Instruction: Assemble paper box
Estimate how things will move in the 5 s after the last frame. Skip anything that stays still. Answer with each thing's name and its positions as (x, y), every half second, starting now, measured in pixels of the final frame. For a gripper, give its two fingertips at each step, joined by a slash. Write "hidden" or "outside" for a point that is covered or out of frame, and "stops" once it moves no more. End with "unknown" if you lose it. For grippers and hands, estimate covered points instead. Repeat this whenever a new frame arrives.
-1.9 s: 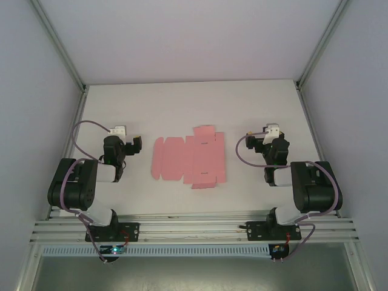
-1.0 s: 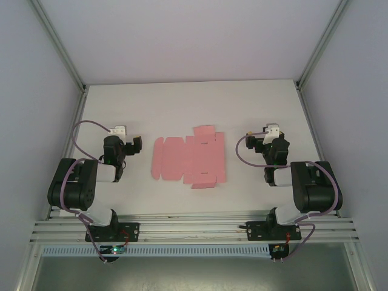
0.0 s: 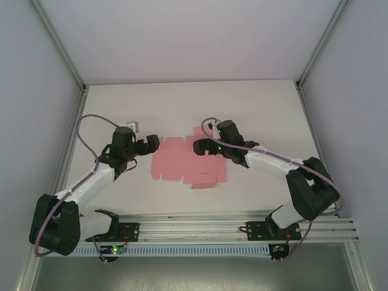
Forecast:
pink paper box: (191, 158) (193, 156) (192, 153) (193, 150) (193, 145) (192, 138) (193, 135) (193, 134) (193, 140) (193, 159) (186, 159)
robot's left gripper: (136, 141)/(155, 137) (145, 153)/(162, 148) (159, 154)/(171, 150) (169, 145)/(170, 145) (170, 136)/(170, 136) (164, 139)/(164, 139) (162, 138)/(162, 139) (161, 139)/(162, 139) (157, 140)/(161, 141) (135, 157)/(153, 153) (128, 159)/(148, 153)
robot's right gripper: (195, 144)/(212, 142) (200, 153)/(216, 153) (199, 150)/(214, 149) (202, 149)/(216, 148) (219, 134)/(233, 132) (221, 142)/(229, 141) (221, 142)/(227, 140) (222, 140)/(225, 139) (225, 143)/(225, 143) (219, 158)/(219, 158) (209, 148)/(209, 148)

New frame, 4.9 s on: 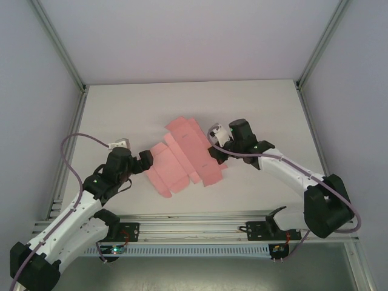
pink paper box: (185, 158) (190, 166) (191, 169) (193, 167) (195, 167) (194, 168) (193, 169) (191, 168) (190, 165) (188, 160) (187, 159)
robot's left gripper: (128, 159)/(148, 153) (129, 159)/(149, 153) (130, 159)/(150, 154) (131, 157)/(151, 152) (140, 136)/(162, 133) (152, 140)/(171, 140) (159, 144)/(178, 147) (158, 142)/(180, 142) (159, 140)/(181, 138) (141, 150)/(160, 147) (149, 149)/(163, 147)
robot's right gripper: (208, 149)/(208, 149) (208, 147)/(208, 147) (203, 144)/(204, 143) (203, 142)/(203, 142) (202, 142)/(202, 142) (201, 143)/(201, 143) (201, 145)/(201, 145) (203, 146)/(203, 146) (205, 144)/(205, 144) (205, 138)/(205, 138) (205, 139)/(205, 139)

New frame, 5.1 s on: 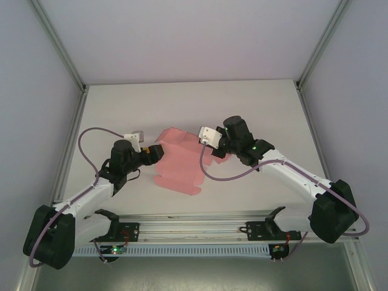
pink paper box: (187, 159) (187, 161) (186, 161) (185, 162) (186, 166) (191, 170) (191, 167) (195, 169) (199, 167) (199, 162) (199, 163)
robot's left gripper: (151, 147)/(162, 146) (157, 144)/(162, 144) (161, 144)/(162, 144) (162, 146)/(162, 146) (173, 151)/(173, 151) (185, 157)/(185, 157) (175, 154)/(187, 159) (148, 155)/(170, 158) (134, 162)/(157, 160) (129, 161)/(151, 156) (128, 153)/(148, 146)
robot's right gripper: (205, 140)/(205, 140) (206, 141)/(206, 141) (206, 141)/(206, 141) (204, 143)/(204, 143) (202, 147)/(202, 147) (202, 150)/(202, 150) (201, 145)/(201, 145) (203, 144)/(203, 144) (204, 144)/(204, 144) (204, 139)/(204, 138) (205, 142)/(205, 142)

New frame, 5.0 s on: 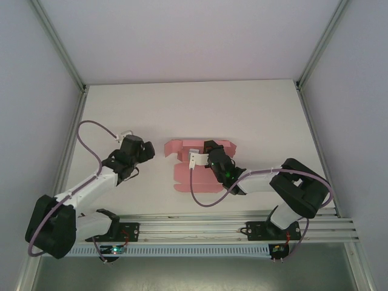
robot's left gripper: (128, 153)/(148, 145) (150, 140)/(168, 135) (158, 145)/(176, 144) (163, 152)/(179, 155) (174, 152)/(184, 156) (179, 152)/(188, 157) (182, 153)/(187, 155) (182, 151)/(183, 151) stops
robot's right gripper: (205, 142)/(205, 142) (204, 144)/(204, 144) (204, 144)/(204, 144) (205, 144)/(205, 144) (205, 145)/(205, 145) (204, 148)/(204, 148) stops

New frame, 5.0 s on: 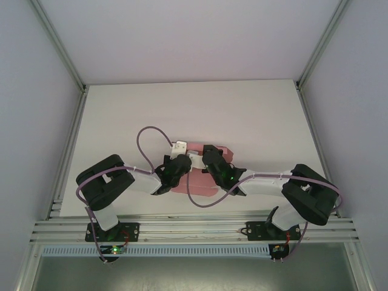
robot's left gripper: (180, 150)/(181, 150) (177, 148)/(178, 148) (174, 148)/(175, 148) (172, 148)/(173, 149) (173, 148)/(174, 148) (172, 149)/(173, 149) (169, 150)/(170, 150) (169, 149)/(170, 149) (171, 150)/(172, 150) stops
robot's right gripper: (203, 150)/(204, 147) (200, 156)/(209, 135) (222, 135)/(243, 122) (214, 148)/(232, 135) (207, 143)/(226, 133) (211, 138)/(231, 135) (225, 152)/(245, 151) (224, 157)/(244, 156) (219, 150)/(239, 147) (213, 152)/(232, 147) (214, 151)/(233, 144)

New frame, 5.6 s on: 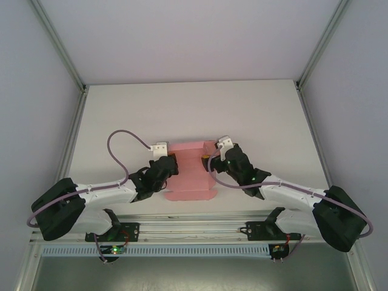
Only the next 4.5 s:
robot's right gripper: (204, 155)/(224, 147) (207, 151)/(228, 143) (221, 155)/(241, 149) (245, 143)/(268, 142) (220, 145)/(235, 138) (212, 154)/(223, 142) (206, 157)/(216, 144) (203, 160)/(212, 148) (201, 163)/(208, 150) (201, 166)/(208, 150)

